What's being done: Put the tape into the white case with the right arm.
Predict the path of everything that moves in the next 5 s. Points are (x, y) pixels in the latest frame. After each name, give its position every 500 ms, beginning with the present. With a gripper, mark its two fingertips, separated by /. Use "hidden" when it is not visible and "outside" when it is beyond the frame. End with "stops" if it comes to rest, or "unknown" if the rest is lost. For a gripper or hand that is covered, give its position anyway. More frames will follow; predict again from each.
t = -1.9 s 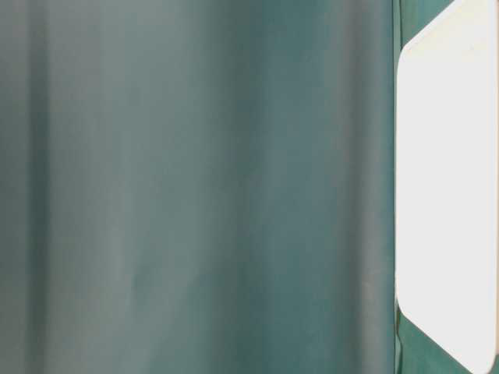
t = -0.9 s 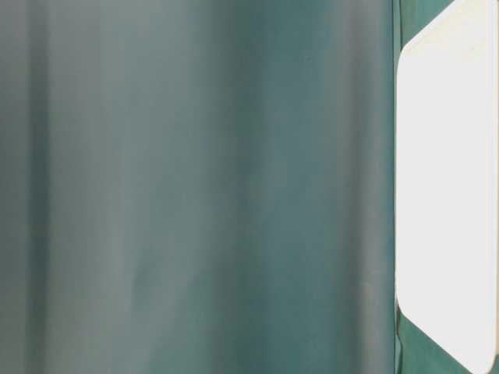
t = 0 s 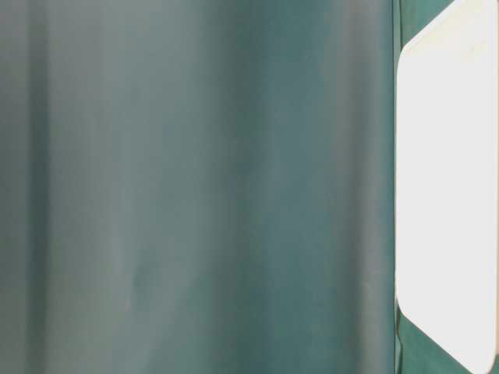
blue tape roll: hidden hidden hidden hidden hidden hidden hidden (444, 71) (462, 82) (479, 91) (479, 91)
robot's right gripper: outside outside outside outside outside (432, 70)/(428, 71) (417, 70)/(413, 70) (418, 72)/(413, 73) (433, 69)/(406, 69) outside outside

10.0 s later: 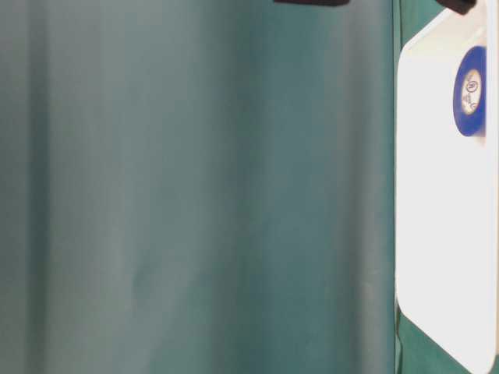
yellow tape roll: hidden hidden hidden hidden hidden (472, 173) (429, 175) (397, 174) (410, 171) (435, 169) (451, 168)
robot's right gripper: outside outside outside outside outside outside (435, 165)/(428, 165) (408, 171)/(403, 170) (428, 170)/(407, 165) (453, 148)/(419, 143) (438, 54)/(406, 57)

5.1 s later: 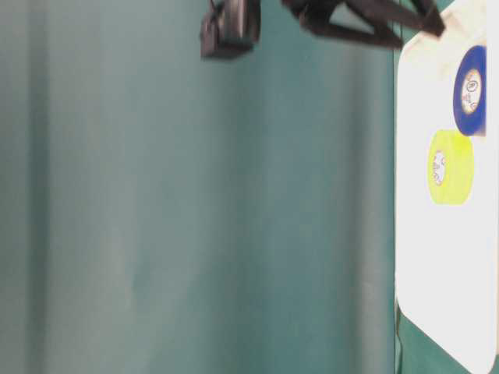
robot's right gripper: (441, 21)/(410, 26) outside outside outside outside outside outside outside outside outside outside

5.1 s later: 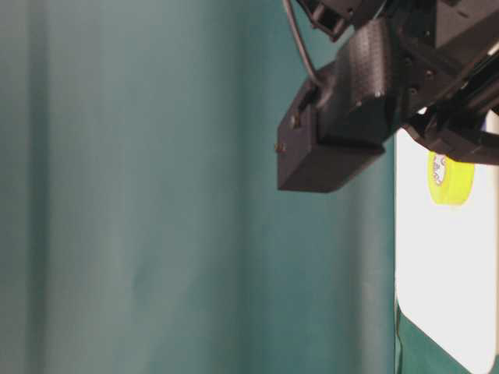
white tape roll: hidden hidden hidden (497, 178) (497, 231) (494, 290) (443, 262) (434, 256) (479, 259) stops
robot's right gripper: outside outside outside outside outside outside (475, 269)/(466, 266) (463, 266)/(455, 263) (483, 275)/(437, 256) (432, 146)/(393, 141) (433, 3)/(394, 16)

